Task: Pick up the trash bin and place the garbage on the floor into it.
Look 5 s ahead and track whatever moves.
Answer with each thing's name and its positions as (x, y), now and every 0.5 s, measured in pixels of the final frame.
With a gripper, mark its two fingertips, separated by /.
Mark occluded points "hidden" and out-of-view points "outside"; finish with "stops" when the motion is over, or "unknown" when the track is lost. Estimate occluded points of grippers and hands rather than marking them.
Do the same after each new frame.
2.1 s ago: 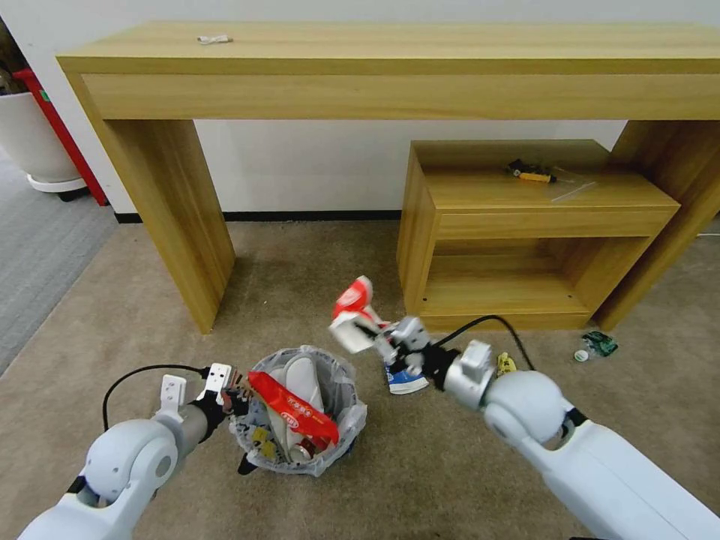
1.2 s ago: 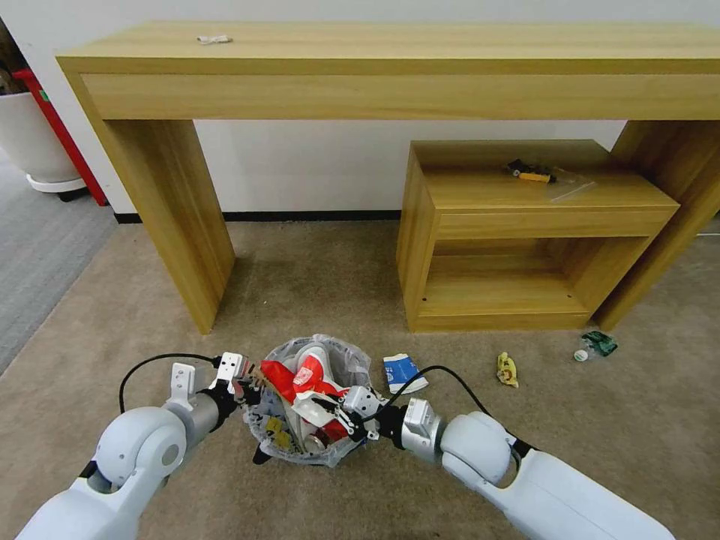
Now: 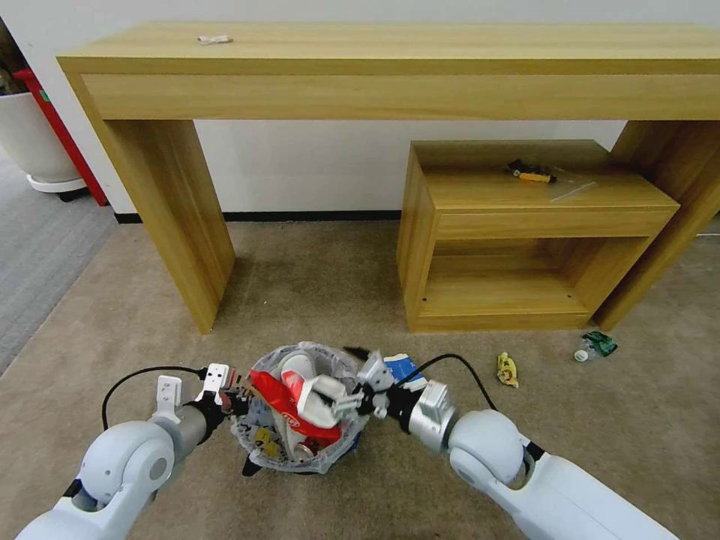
trash bin with plastic liner: (300, 408) (300, 409) (299, 409) (293, 410) (278, 412) (265, 413) (260, 413) (262, 409) (264, 396) (257, 397) (258, 397)
crushed red paper cup: (312, 397) (312, 393) (313, 388) (307, 387) (292, 390) (279, 393) (275, 393) (277, 390) (279, 379) stops
flattened blue paper cup: (404, 375) (404, 375) (404, 375) (404, 375) (404, 375) (404, 375) (406, 385) (408, 409) stops
yellow snack wrapper: (507, 370) (507, 370) (507, 370) (507, 370) (507, 370) (507, 370) (511, 380) (520, 404) stops
crushed plastic bottle with green label: (595, 347) (595, 347) (595, 347) (595, 347) (595, 347) (595, 347) (601, 355) (613, 377) stops
robot's left gripper: (257, 387)/(257, 387) (256, 390)/(257, 390) (262, 389)/(262, 389) (256, 385)/(256, 385) (239, 390)/(239, 390) (221, 396)/(221, 396) (216, 394)/(216, 394) (220, 392)/(220, 392) (222, 378)/(222, 378) stops
robot's right gripper: (350, 344)/(316, 383) (368, 336)/(332, 367) (341, 357)/(307, 393) (345, 350)/(311, 391) (410, 321)/(371, 345) (496, 349)/(453, 361) (522, 364)/(477, 372) (516, 374)/(472, 382) (459, 397)/(426, 403) (433, 404)/(407, 407) (421, 406)/(406, 408)

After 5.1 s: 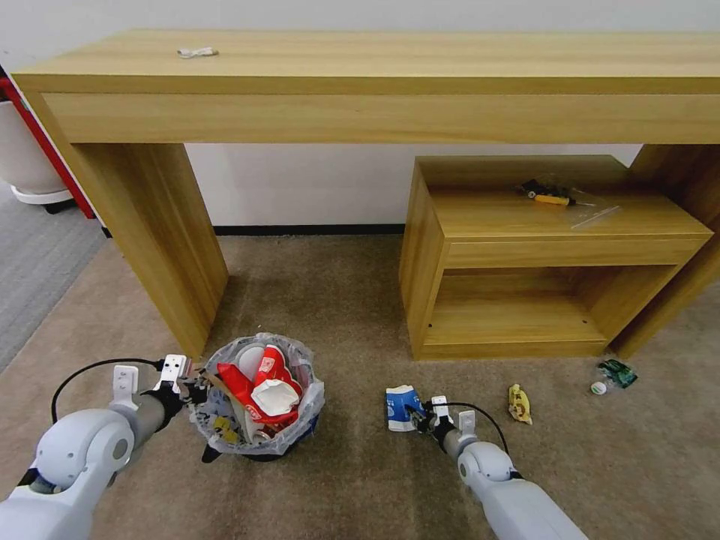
trash bin with plastic liner: (259, 397) (263, 396) (269, 397) (298, 398) (313, 402) (309, 403) (302, 404) (296, 405) (298, 411) stops
crushed red paper cup: (276, 381) (279, 381) (285, 382) (315, 384) (333, 394) (330, 398) (324, 401) (319, 405) (320, 411) stops
flattened blue paper cup: (405, 409) (416, 378) (426, 341) (369, 335) (335, 369) (320, 387) (308, 399) (299, 410) (302, 416) (305, 421) (304, 422)
yellow snack wrapper: (520, 404) (520, 404) hidden hidden hidden hidden hidden hidden hidden (477, 403) (431, 402)
crushed plastic bottle with green label: (613, 377) (613, 377) (613, 377) (613, 377) (613, 377) (613, 377) (613, 377) (611, 377) (602, 377) (572, 376) (529, 375)
robot's left gripper: (218, 377)/(218, 377) (221, 376)/(221, 376) (229, 379)/(229, 379) (263, 375)/(263, 375) (279, 374)/(279, 374) (283, 372)/(283, 372) (272, 373)/(272, 373) (254, 381)/(254, 381) (257, 389)/(257, 390) (262, 391)/(262, 391) (262, 393)/(262, 393)
robot's right gripper: (418, 406)/(407, 408) (412, 401)/(412, 401) (438, 329)/(438, 329) (375, 319)/(375, 319) (338, 355)/(338, 355) (326, 384)/(326, 384) (334, 350)/(319, 376) (431, 307)/(393, 332) (522, 364)/(479, 378) (540, 372)/(496, 385) (517, 385)/(476, 396)

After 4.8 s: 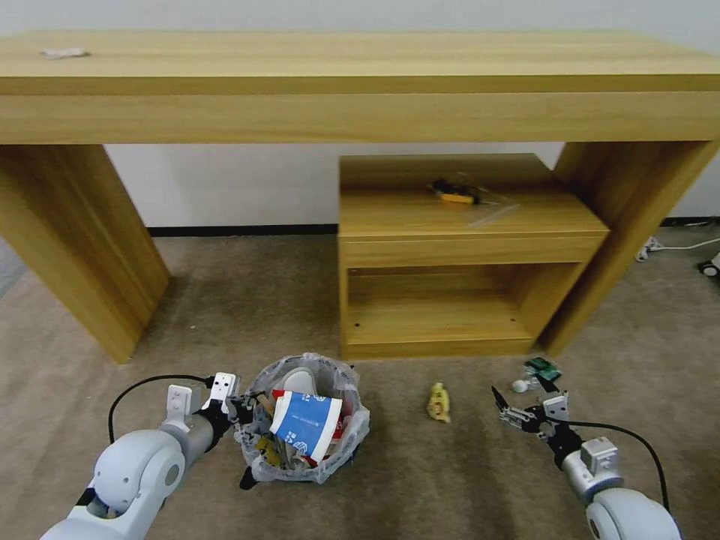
trash bin with plastic liner: (303, 418) (297, 412) (298, 409) (299, 408) (300, 407) (303, 407) (324, 402) (342, 397) (341, 396) (329, 400) (315, 405)
crushed red paper cup: (325, 417) (318, 413) (319, 410) (320, 409) (321, 409) (325, 408) (347, 405) (365, 402) (363, 401) (349, 404) (335, 409)
flattened blue paper cup: (306, 424) (302, 418) (302, 416) (303, 415) (305, 414) (308, 414) (328, 409) (345, 405) (345, 404) (332, 407) (320, 413)
yellow snack wrapper: (439, 403) (419, 402) (419, 402) (418, 400) (426, 379) (430, 344) (380, 344) (352, 367) (353, 369) (348, 370) (336, 376)
crushed plastic bottle with green label: (537, 375) (518, 375) stops
robot's left gripper: (263, 394)/(263, 394) (257, 390)/(257, 390) (258, 388)/(258, 388) (259, 386)/(259, 386) (262, 385)/(262, 385) (264, 383)/(264, 383) (288, 374)/(288, 374) (312, 367)/(312, 367) (307, 366)/(307, 366) (290, 372)/(290, 372) (276, 377)/(276, 377)
robot's right gripper: (536, 377)/(493, 390) (490, 392)/(453, 404) (451, 389)/(421, 395) (427, 401)/(413, 403) (424, 388)/(424, 389) (437, 336)/(436, 336) (373, 340)/(373, 340) (357, 366)/(357, 366) (366, 349)/(352, 367) (394, 315)/(360, 347) (482, 334)/(441, 350)

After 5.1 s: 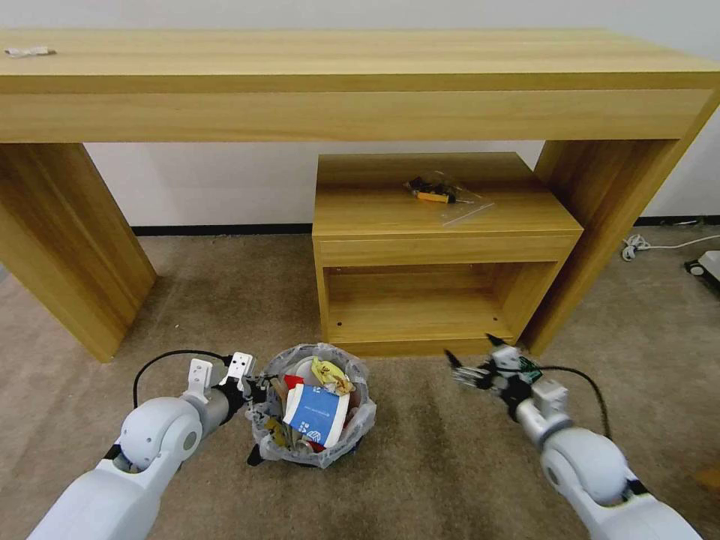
trash bin with plastic liner: (312, 406) (312, 407) (314, 407) (317, 409) (318, 411) (319, 411) (319, 409) (318, 407) (319, 406) (323, 406) (330, 389)
crushed red paper cup: (332, 411) (332, 412) (333, 413) (337, 413) (338, 416) (340, 415) (339, 413) (339, 412) (341, 411) (344, 412) (351, 394)
flattened blue paper cup: (317, 414) (318, 415) (320, 416) (323, 418) (324, 420) (325, 420) (324, 418) (324, 416) (325, 415) (328, 416) (334, 398)
yellow snack wrapper: (333, 377) (333, 377) (334, 378) (338, 379) (339, 381) (341, 381) (340, 380) (340, 378) (342, 377) (345, 376) (350, 359)
crushed plastic bottle with green label: (518, 375) (491, 375) (465, 375) (457, 375) (460, 375) (460, 375) (459, 375) (455, 373) (452, 373) (467, 371) (433, 306)
robot's left gripper: (276, 377)/(276, 377) (274, 380)/(274, 380) (276, 383)/(276, 384) (279, 385)/(279, 385) (281, 385)/(282, 385) (283, 382)/(283, 382) (282, 381)/(283, 381) (282, 380)/(282, 381) (283, 380)/(283, 380) (286, 378)/(286, 378) (290, 363)/(290, 363)
robot's right gripper: (504, 343)/(462, 358) (540, 356)/(496, 368) (528, 372)/(487, 376) (519, 377)/(483, 369) (494, 378)/(462, 369) (486, 377)/(456, 363) (481, 376)/(452, 362) (467, 370)/(452, 363) (463, 368)/(463, 368) (480, 357)/(480, 357) (444, 289)/(444, 289)

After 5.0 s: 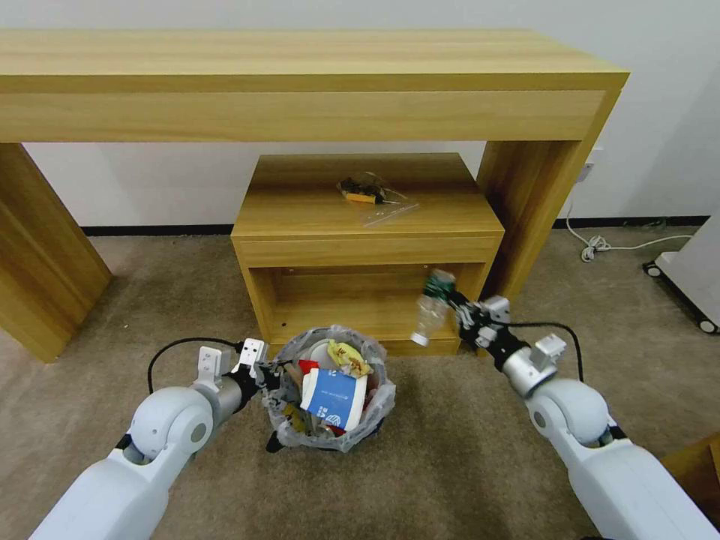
trash bin with plastic liner: (330, 389) (330, 391) (331, 392) (331, 393) (330, 390) (323, 387) (299, 384) (264, 387) (231, 399) (236, 399) (241, 398)
crushed red paper cup: (351, 394) (351, 397) (354, 402) (355, 406) (353, 403) (347, 399) (322, 393) (287, 393) (253, 399) (257, 396) (261, 392)
flattened blue paper cup: (334, 398) (334, 401) (329, 407) (325, 412) (323, 409) (317, 405) (293, 401) (258, 404) (225, 413) (232, 411) (237, 406)
yellow snack wrapper: (350, 359) (349, 361) (348, 370) (347, 378) (349, 374) (349, 372) (325, 368) (290, 369) (255, 376) (259, 375) (262, 370)
crushed plastic bottle with green label: (433, 306) (361, 331) (342, 358) (327, 380) (326, 385) (321, 381) (297, 377) (263, 379) (230, 389) (236, 388) (239, 385)
robot's left gripper: (290, 363)/(290, 363) (291, 365)/(291, 365) (290, 362)/(290, 362) (295, 363)/(295, 363) (292, 362)/(293, 362) (286, 360)/(286, 360) (270, 359)/(270, 359) (214, 364)/(215, 364) (185, 382)/(186, 382) (192, 390)/(193, 390) (192, 390)/(204, 388)
robot's right gripper: (444, 289)/(444, 289) (360, 316)/(360, 316) (328, 349)/(328, 349) (332, 355)/(332, 355) (348, 337)/(330, 356) (369, 307)/(333, 342) (436, 280)/(394, 306) (524, 328)/(476, 342) (528, 333)/(481, 341) stops

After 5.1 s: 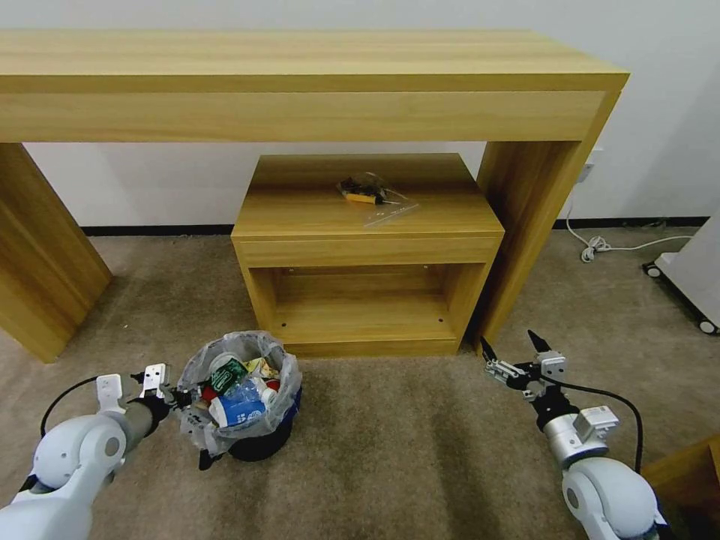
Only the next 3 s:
robot's left gripper: (192, 390)/(209, 387) (171, 378)/(211, 371) (147, 385)/(192, 378) (124, 386)/(180, 384) (157, 412)/(211, 409) (164, 406)/(220, 404) (163, 406)/(220, 404)
robot's right gripper: (530, 333)/(482, 339) (529, 335)/(481, 341) (538, 340)/(488, 348) (543, 361)/(486, 369) (551, 385)/(487, 391) (577, 388)/(507, 393) (576, 388)/(507, 393)

